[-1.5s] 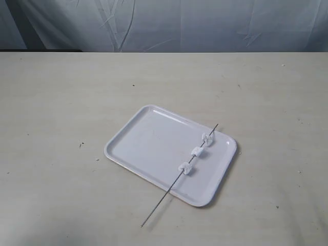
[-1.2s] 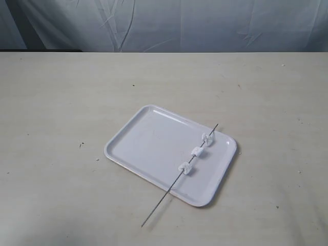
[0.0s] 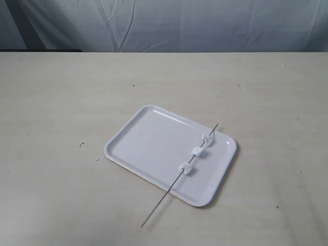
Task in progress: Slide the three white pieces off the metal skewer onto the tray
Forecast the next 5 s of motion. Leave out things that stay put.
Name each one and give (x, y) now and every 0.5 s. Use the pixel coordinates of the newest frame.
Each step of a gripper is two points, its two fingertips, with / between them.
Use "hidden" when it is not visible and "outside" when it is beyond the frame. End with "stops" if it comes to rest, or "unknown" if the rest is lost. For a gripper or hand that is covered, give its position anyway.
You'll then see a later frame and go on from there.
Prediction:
robot's left gripper: outside outside outside outside outside (95, 151)/(104, 160) (117, 190)/(128, 206) (147, 170)/(163, 189) (151, 183)/(168, 202) (152, 197)/(169, 218) (154, 196)/(167, 214)
robot's right gripper: outside outside outside outside outside (298, 121)/(319, 131) (261, 120)/(282, 130) (244, 125)/(261, 134) stops

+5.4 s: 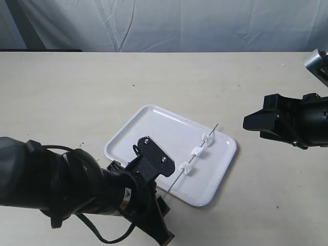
thin metal skewer: (180, 175) (193, 178) (192, 178) (188, 162) (197, 155) (200, 152) (201, 153) (201, 154) (200, 156) (188, 157) (177, 158)
soft white piece: (208, 139) (229, 151) (225, 149) (223, 129) (232, 115) (236, 110) (237, 110) (238, 111) (240, 110) (246, 103) (253, 97)
soft white piece: (197, 152) (215, 161) (212, 160) (210, 140) (219, 130) (222, 125) (223, 126) (224, 127) (222, 128) (209, 129) (196, 129)
soft white piece: (186, 168) (197, 175) (196, 174) (193, 157) (201, 151) (203, 148) (204, 149) (206, 150) (204, 152) (192, 153) (180, 155)
robot's left gripper: (154, 196)/(167, 214) (162, 208)/(163, 209) (162, 208)/(163, 208) (159, 193)/(160, 194) (162, 191)/(163, 191) (167, 197)/(167, 198) (168, 199)/(169, 200) (169, 201)/(170, 202) (172, 206)/(173, 207) (163, 223)/(164, 224) outside
robot's right gripper: (244, 124)/(261, 133) (244, 122)/(261, 132) (241, 121)/(258, 131) (239, 114)/(254, 126) (233, 103)/(245, 117) (234, 104)/(244, 116) (238, 107)/(244, 113) (241, 109)/(243, 111) (241, 109)/(242, 110) (237, 102)/(238, 103) (263, 82)/(264, 83)

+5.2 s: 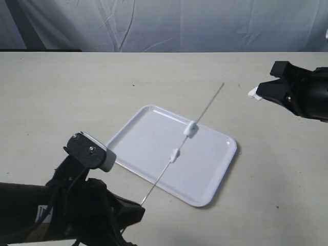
thin metal skewer: (172, 159) (160, 138) (147, 129) (143, 139) (143, 127) (151, 130) (158, 131) (157, 128) (157, 127) (157, 128) (157, 135)
soft white piece: (255, 94) (209, 149) (196, 170) stops
soft white piece: (191, 129) (176, 107) (161, 98) (162, 101) (165, 83) (174, 84) (179, 85) (178, 82) (177, 81) (177, 82) (176, 86)
soft white piece: (175, 155) (162, 135) (150, 124) (149, 128) (150, 113) (159, 116) (166, 118) (164, 115) (164, 114) (164, 115) (163, 121)
robot's left gripper: (143, 214)/(143, 215) (135, 194)/(136, 194) (126, 181)/(127, 181) (129, 207)/(130, 208) (121, 184)/(121, 184) (136, 197)/(136, 198) (137, 197)/(137, 197) (138, 194)/(138, 194) (138, 193)/(138, 194) (137, 195)/(138, 195) (139, 206)/(139, 207)
robot's right gripper: (260, 90)/(260, 91) (205, 150)/(206, 151) (181, 156)/(200, 161) (171, 116)/(189, 119) (181, 88)/(200, 95) (179, 84)/(198, 94) (176, 80)/(187, 87) (177, 80)/(185, 86) (175, 82)/(184, 88) (178, 87)/(180, 88) (181, 88)/(182, 89)

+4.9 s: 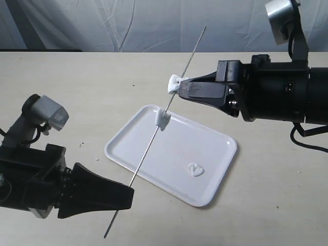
thin metal skewer: (155, 132) (161, 143) (167, 150) (177, 166) (153, 128) (143, 112) (143, 107) (147, 118) (149, 122) (151, 123) (155, 125)
soft white piece: (176, 85) (175, 89) (179, 77) (208, 54) (195, 125) (184, 165) (183, 169) stops
soft white piece: (162, 119) (166, 126) (168, 139) (173, 173) (153, 128) (143, 109) (143, 103) (148, 108) (151, 110) (153, 110) (157, 114)
robot's left gripper: (136, 201)/(136, 201) (154, 224)/(154, 224) (163, 235)/(164, 235) outside (139, 204)/(140, 205) (139, 181)/(140, 181) (138, 173)/(138, 173) (140, 199)/(141, 200) (141, 202)/(142, 203) (143, 205)/(144, 206) (146, 203)/(146, 203)
robot's right gripper: (180, 88)/(181, 89) (181, 92)/(182, 92) (177, 76)/(177, 76) (220, 42)/(221, 42) (202, 136)/(202, 137) (184, 156)/(198, 160) (156, 139)/(168, 140) (156, 117)/(167, 115) (154, 118)/(165, 115) (151, 122)/(160, 118) (151, 122)/(161, 117)

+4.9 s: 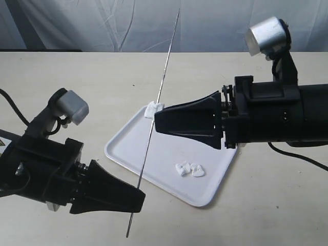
thin metal skewer: (153, 123) (160, 129) (163, 123) (163, 111) (157, 108) (157, 109) (153, 131) (142, 162) (136, 180) (113, 129) (130, 86)
soft white piece: (155, 111) (162, 122) (164, 116) (163, 105) (159, 102) (158, 104) (159, 102) (162, 67) (173, 36) (189, 76) (186, 125)
robot's left gripper: (146, 203)/(146, 204) (153, 218)/(154, 219) (156, 214)/(157, 215) (154, 201)/(155, 202) (150, 195)/(150, 196) (154, 200)/(154, 200) (150, 215)/(151, 215) outside outside (114, 203)/(115, 204) (129, 151)/(129, 151)
robot's right gripper: (150, 123)/(160, 118) (150, 113)/(161, 109) (149, 109)/(160, 106) (149, 111)/(158, 108) (150, 111)/(160, 107) (155, 108)/(158, 107) (159, 111)/(161, 111) (161, 68)/(162, 68) (172, 41)/(173, 41) (188, 80)/(189, 80) (180, 131)/(181, 132)

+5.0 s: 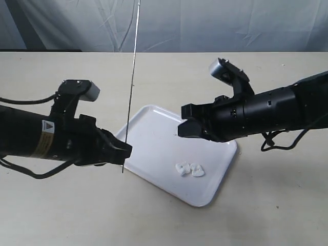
thin metal skewer: (132, 84) (146, 122) (147, 134) (149, 136) (149, 152) (138, 148) (127, 144) (119, 141) stops
soft white piece: (186, 128) (175, 155) stops
robot's left gripper: (130, 151)/(131, 152) (138, 175)/(139, 175) (139, 184)/(139, 185) (141, 186)/(141, 186) (131, 178)/(141, 181) (104, 110)/(114, 114) outside outside outside outside outside
robot's right gripper: (180, 133)/(181, 134) (176, 146)/(186, 150) (165, 127)/(179, 132) (155, 96)/(168, 103) (154, 87)/(168, 93) (200, 75)/(215, 76) outside outside outside outside outside

